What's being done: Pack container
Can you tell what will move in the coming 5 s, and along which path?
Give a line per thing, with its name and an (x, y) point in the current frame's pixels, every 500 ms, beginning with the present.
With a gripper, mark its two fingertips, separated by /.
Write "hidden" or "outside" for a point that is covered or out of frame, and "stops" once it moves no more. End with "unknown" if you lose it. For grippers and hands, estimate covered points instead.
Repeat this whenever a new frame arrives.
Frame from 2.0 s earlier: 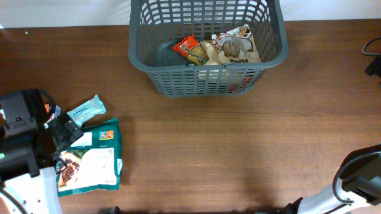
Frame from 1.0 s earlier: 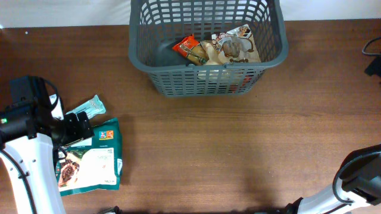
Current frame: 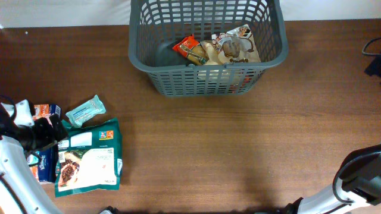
robot's left gripper: (35, 148)/(67, 130) (34, 127)/(67, 116) (56, 122)/(83, 116) (38, 142)/(68, 129) (52, 158)/(80, 143) (56, 154)/(82, 140) (65, 151)/(88, 140) (65, 147)/(88, 136) (70, 142)/(91, 131) (67, 140)/(89, 129) (61, 149)/(85, 136)

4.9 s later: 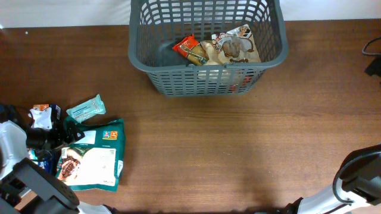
green food pouch: (92, 156) (92, 156) (92, 156) (92, 156) (93, 155) (94, 154) (97, 150) stops
small light teal packet: (86, 109) (86, 109) (86, 109) (86, 109) (86, 109) (87, 108) (89, 103) (89, 98) stops
robot's left gripper: (61, 148)/(84, 135) (66, 153)/(89, 139) (68, 151)/(90, 136) (69, 150)/(90, 134) (79, 147)/(79, 147) (79, 145)/(79, 145) (80, 132)/(80, 132) (79, 123)/(80, 122) (47, 154)/(74, 137) (58, 148)/(77, 138) (71, 143)/(91, 132)

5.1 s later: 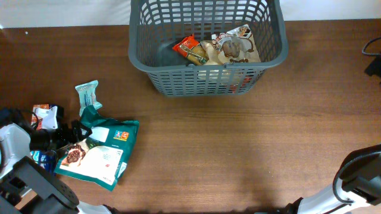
green food pouch: (99, 149) (101, 149) (102, 150) (103, 149) (92, 136) (83, 128) (83, 129) (83, 129) (83, 129) (84, 129) (88, 127)
small light teal packet: (89, 97) (89, 97) (89, 97) (89, 97) (89, 97) (88, 88) (87, 84) stops
robot's left gripper: (72, 142)/(92, 132) (79, 147)/(97, 136) (89, 142)/(89, 142) (91, 139)/(91, 139) (92, 125)/(92, 125) (65, 96)/(65, 96) (45, 116)/(72, 108) (38, 129)/(67, 119) (53, 127)/(77, 120) (61, 127)/(84, 122) (58, 119)/(85, 117)

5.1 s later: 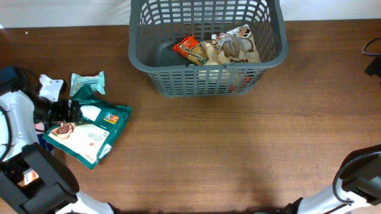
green food pouch: (89, 127) (89, 127) (89, 127) (90, 126) (97, 123) (106, 120) (104, 115) (99, 108) (101, 103) (95, 100) (95, 100)
robot's left gripper: (54, 117)/(82, 115) (50, 114)/(79, 115) (60, 117)/(87, 117) (70, 122)/(93, 120) (85, 119)/(85, 119) (98, 114)/(98, 114) (88, 101)/(88, 101) (88, 93)/(88, 93) (88, 70)/(88, 70) (77, 82)/(103, 83) (44, 97)/(78, 87)

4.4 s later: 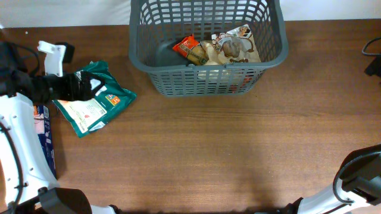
robot's left gripper: (80, 80)/(104, 81) (46, 96)/(79, 88) (70, 92)/(101, 85) (69, 98)/(98, 89) (74, 107)/(100, 94) (77, 102)/(101, 87) (79, 104)/(103, 89) (78, 107)/(102, 92) (81, 109)/(105, 94) (93, 99)/(94, 99) (93, 99)/(94, 98)

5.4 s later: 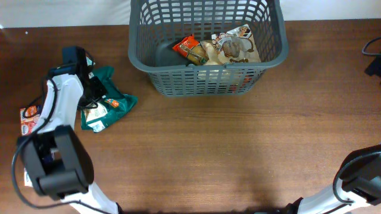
green food pouch: (102, 100) (96, 78) (95, 54) (92, 45) (96, 43) (89, 39) (98, 35) (123, 30) (145, 23) (165, 17) (193, 29)
robot's left gripper: (95, 100)/(96, 99) (86, 80)/(88, 79) (100, 55)/(102, 55) (78, 51)/(80, 50) (89, 45)/(91, 45) (71, 38)/(74, 37) (71, 42)/(74, 42) (110, 30)/(112, 29) (130, 17)/(132, 17) (151, 13)/(153, 13) (187, 27)/(188, 27)

